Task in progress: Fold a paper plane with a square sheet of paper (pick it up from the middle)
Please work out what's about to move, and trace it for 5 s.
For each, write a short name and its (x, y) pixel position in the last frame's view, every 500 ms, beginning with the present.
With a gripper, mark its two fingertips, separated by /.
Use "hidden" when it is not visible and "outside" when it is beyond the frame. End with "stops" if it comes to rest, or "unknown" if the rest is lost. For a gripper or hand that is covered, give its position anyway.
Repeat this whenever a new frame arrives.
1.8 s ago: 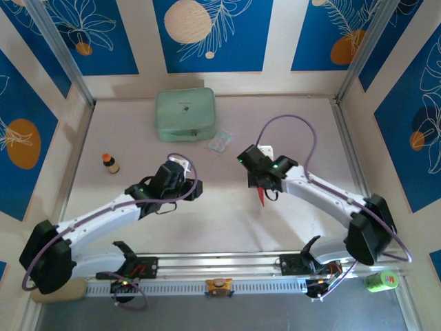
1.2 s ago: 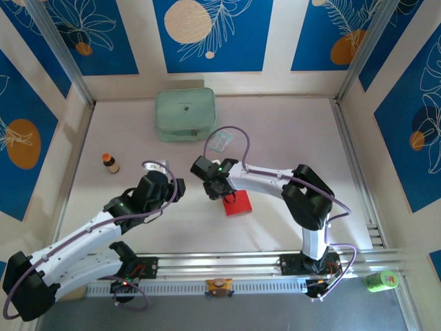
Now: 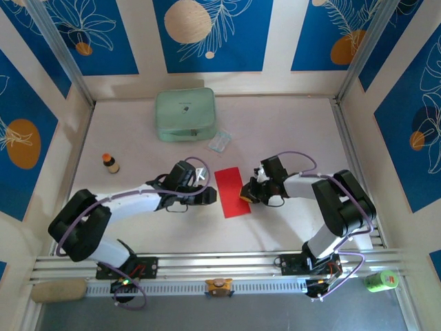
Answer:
red sheet of paper: (232, 192) (227, 194) (226, 194) (226, 194) (226, 193) stops
robot's left gripper: (206, 198)/(216, 197) (209, 199)/(216, 197) (211, 202)/(217, 200) (213, 202)/(217, 200) (216, 199)/(217, 198) (214, 195)/(214, 195) stops
robot's right gripper: (241, 196)/(242, 197) (235, 199)/(236, 199) (234, 199)/(234, 200) (234, 199)/(234, 200) (234, 199)/(235, 200) (232, 187)/(241, 189) (216, 219)/(224, 207) (214, 216)/(220, 204) (216, 212)/(220, 204) stops

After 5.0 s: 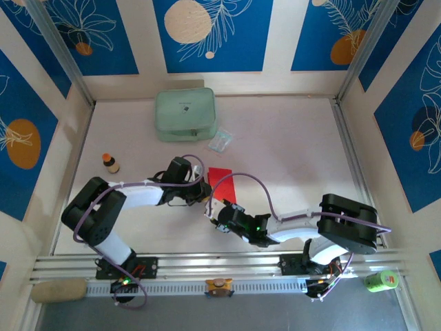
red sheet of paper: (223, 191) (223, 191) (223, 191) (221, 191) (220, 190) (216, 197) (218, 199) stops
robot's left gripper: (213, 194)/(213, 194) (213, 194)/(213, 194) (213, 194)/(213, 194) (209, 195)/(214, 192) (196, 194)/(204, 191) (196, 189)/(200, 187) (210, 181)/(210, 181) (214, 187)/(215, 187) stops
robot's right gripper: (215, 212)/(221, 203) (215, 210)/(220, 203) (218, 207)/(220, 204) (220, 206)/(220, 205) (220, 201)/(221, 201) (211, 206)/(211, 206) (213, 211)/(213, 211) (213, 211)/(213, 211) (220, 208)/(220, 208) (226, 206)/(226, 206) (225, 203)/(225, 203)

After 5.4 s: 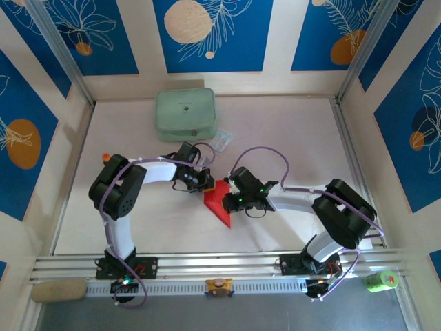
robot's left gripper: (214, 189)/(215, 189) (214, 189)/(215, 189) (214, 186)/(216, 185) (213, 182)/(213, 182) (214, 200)/(214, 200) (215, 200)/(215, 200) (214, 204)/(214, 204) stops
robot's right gripper: (226, 205)/(226, 205) (227, 206)/(227, 206) (226, 205)/(226, 205) (224, 203)/(224, 203) (224, 203)/(224, 203) (224, 203)/(224, 203) (224, 203)/(224, 203) (224, 203)/(225, 203) (220, 198)/(223, 198) (212, 214)/(212, 214) (218, 217)/(218, 217)

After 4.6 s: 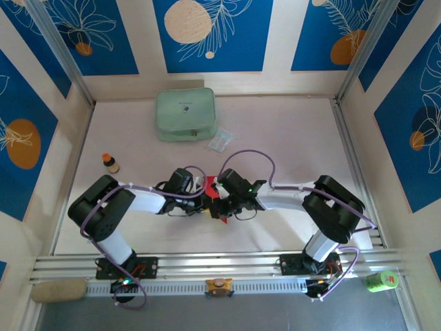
robot's right gripper: (213, 214)/(213, 214) (219, 217)/(219, 217) (221, 218)/(221, 218) (231, 223)/(231, 223) (217, 209)/(218, 209) (221, 217)/(222, 217) stops

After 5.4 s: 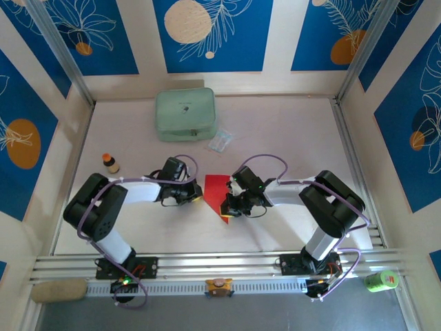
robot's left gripper: (201, 195)/(202, 195) (211, 196)/(212, 196) (212, 201)/(212, 201) (212, 201)/(212, 201) (212, 201)/(213, 201) (212, 201)/(213, 201) (212, 201)/(212, 201) (216, 199)/(217, 199) (210, 197)/(210, 197) (201, 192)/(202, 192) (199, 195)/(203, 193)
robot's right gripper: (222, 214)/(223, 214) (223, 214)/(223, 214) (224, 214)/(225, 214) (216, 212)/(216, 212) (226, 221)/(226, 221) (227, 217)/(228, 217) (224, 213)/(224, 213) (224, 213)/(224, 213) (224, 213)/(224, 213) (229, 214)/(230, 214) (233, 200)/(240, 200)

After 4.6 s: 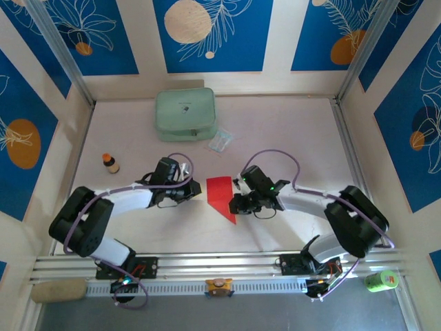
robot's left gripper: (201, 192)/(202, 191) (199, 195)/(204, 192) (200, 195)/(205, 192) (200, 195)/(205, 192) (204, 194)/(211, 190) (207, 191)/(214, 187) (214, 188)/(215, 187) (210, 185)/(210, 185) (210, 188)/(211, 187) stops
robot's right gripper: (231, 210)/(232, 210) (232, 200)/(238, 201) (230, 201)/(235, 202) (231, 199)/(232, 200) (233, 199)/(234, 199) (235, 198)/(235, 198) (235, 199)/(236, 199) (243, 193)/(250, 194) (253, 185)/(257, 186) (230, 212)/(237, 205) (225, 212)/(231, 205)

